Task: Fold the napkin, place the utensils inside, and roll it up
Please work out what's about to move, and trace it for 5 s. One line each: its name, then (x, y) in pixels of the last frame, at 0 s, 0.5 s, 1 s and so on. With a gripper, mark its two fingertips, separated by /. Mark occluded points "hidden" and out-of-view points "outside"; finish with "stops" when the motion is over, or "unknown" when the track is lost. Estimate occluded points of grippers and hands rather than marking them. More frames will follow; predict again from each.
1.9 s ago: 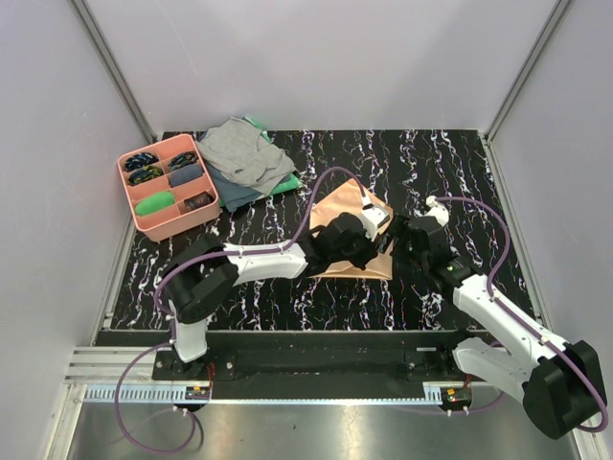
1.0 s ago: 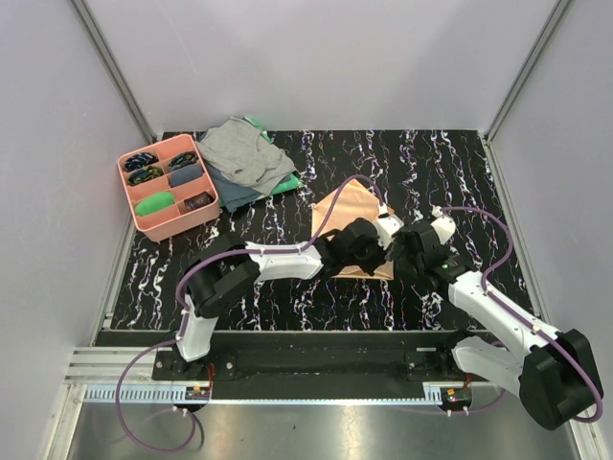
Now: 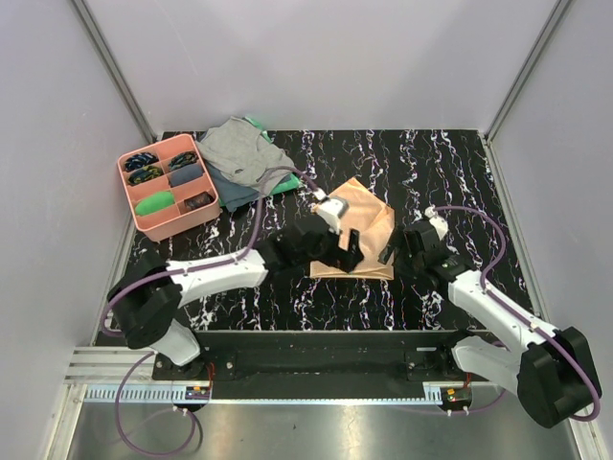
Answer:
peach satin napkin: (352, 235) (352, 235) (351, 233) (350, 232) (349, 232) (340, 242) (330, 252) (327, 254) (327, 255) stops
robot's left gripper: (335, 243)/(363, 256) (288, 256)/(312, 253) (297, 267)/(313, 261) (313, 268)/(321, 263) (318, 266)/(318, 266) (303, 277)/(303, 277) (289, 289)/(289, 289) (286, 292)/(286, 292) (285, 291)/(285, 291) (280, 290)/(288, 289) (252, 286)/(277, 279)
robot's right gripper: (381, 255)/(407, 267) (379, 268)/(396, 275) (380, 268)/(389, 272) (379, 267)/(388, 271) (374, 265)/(388, 271) (333, 280)/(355, 270) (304, 305)/(322, 283) (300, 306)/(315, 284) (301, 299)/(312, 284) (308, 293)/(308, 293) (309, 299)/(309, 299)

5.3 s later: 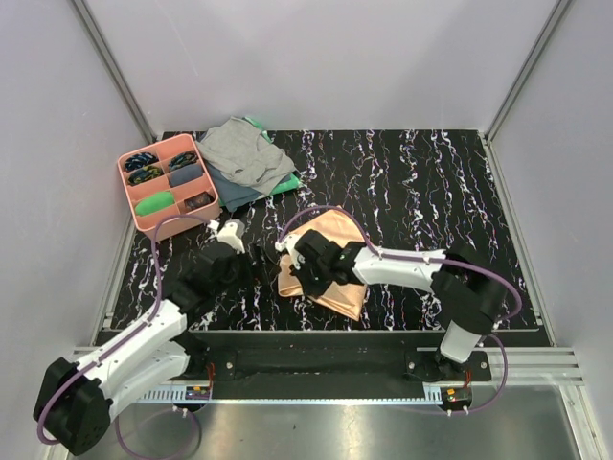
peach satin napkin: (326, 264) (329, 264) (332, 265) (332, 265) (331, 263) (328, 263) (327, 264) (326, 264) (323, 266) (315, 271) (314, 272)
robot's left gripper: (253, 269)/(279, 268) (274, 273)/(298, 283) (283, 279)/(305, 292) (288, 287)/(299, 294) (295, 290)/(296, 290) (294, 292)/(294, 292) (292, 293)/(292, 293) (292, 293)/(292, 293) (276, 290)/(296, 293) (255, 288)/(282, 291) (259, 283)/(286, 286)
robot's right gripper: (306, 292)/(306, 292) (306, 299)/(306, 299) (306, 298)/(306, 298) (307, 297)/(307, 297) (307, 289)/(317, 285) (319, 299)/(337, 280) (312, 304)/(328, 281) (316, 303)/(324, 291) (311, 297)/(311, 297) (306, 305)/(306, 305) (310, 309)/(310, 309)

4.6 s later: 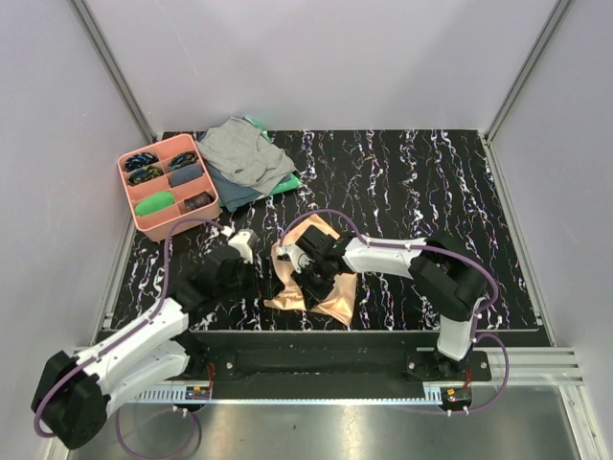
robot's left gripper: (256, 283)/(283, 285) (259, 284)/(286, 287) (265, 292)/(285, 294) (275, 294)/(277, 295) (275, 294)/(276, 294) stops
robot's right gripper: (309, 307)/(309, 307) (310, 309)/(310, 309) (311, 309)/(311, 309) (311, 309)/(311, 309) (319, 297)/(335, 285) (326, 309)/(346, 292) (331, 308)/(344, 293) (338, 314)/(341, 311) (333, 306)/(333, 306) (335, 297)/(343, 293) (346, 304)/(364, 297)

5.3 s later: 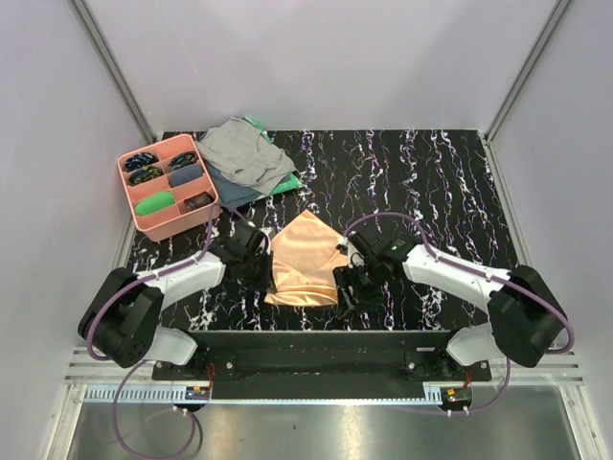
peach satin napkin: (307, 264) (307, 264) (307, 264) (309, 264) (310, 264) (310, 264) (310, 266) (309, 274) stops
robot's left gripper: (274, 290)/(274, 290) (274, 290)/(274, 290) (274, 290)/(274, 290) (274, 290)/(274, 290) (275, 289)/(275, 289) (275, 288)/(275, 288) (275, 288)/(275, 288) (256, 278)/(276, 277) (248, 283)/(272, 280) (257, 289)/(271, 286) (265, 293)/(265, 293)
robot's right gripper: (338, 316)/(355, 313) (328, 314)/(347, 312) (328, 300)/(346, 298) (329, 299)/(348, 295) (308, 316)/(323, 292) (305, 310)/(314, 284) (306, 301)/(310, 289) (301, 310)/(305, 302) (300, 313)/(303, 307) stops

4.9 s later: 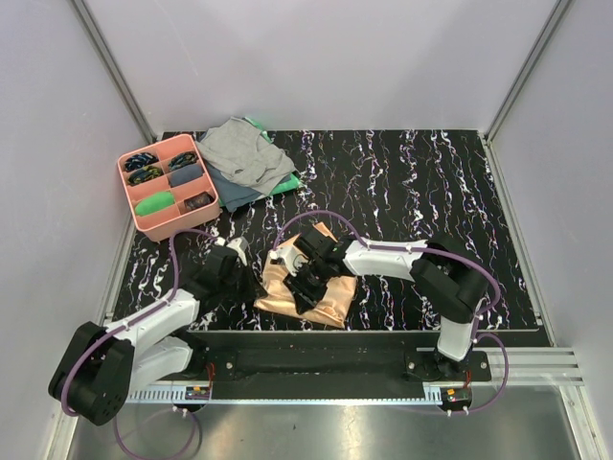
robot's left gripper: (265, 293)/(265, 292) (265, 292)/(265, 292) (264, 294)/(265, 294) (254, 286)/(270, 282) (249, 285)/(266, 281) (254, 291)/(271, 287) (263, 289)/(265, 289) (267, 289)/(267, 289) stops
robot's right gripper: (299, 312)/(303, 306) (290, 314)/(301, 291) (294, 307)/(299, 292) (295, 301)/(298, 295) (297, 307)/(299, 303) (295, 308)/(297, 306) (294, 308)/(297, 306) (296, 287)/(308, 276) (295, 315)/(304, 291) (297, 315)/(304, 295) (299, 302)/(303, 293)

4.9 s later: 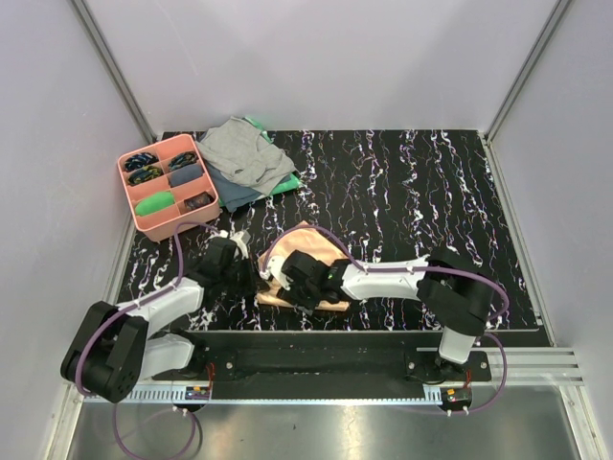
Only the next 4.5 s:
robot's left gripper: (268, 287)/(268, 287) (256, 275)/(270, 273) (252, 280)/(270, 276) (257, 281)/(274, 279) (263, 280)/(272, 279) (271, 279)/(271, 279) (272, 280)/(272, 280) (271, 282)/(272, 282) (267, 282)/(273, 280) (255, 283)/(272, 279)

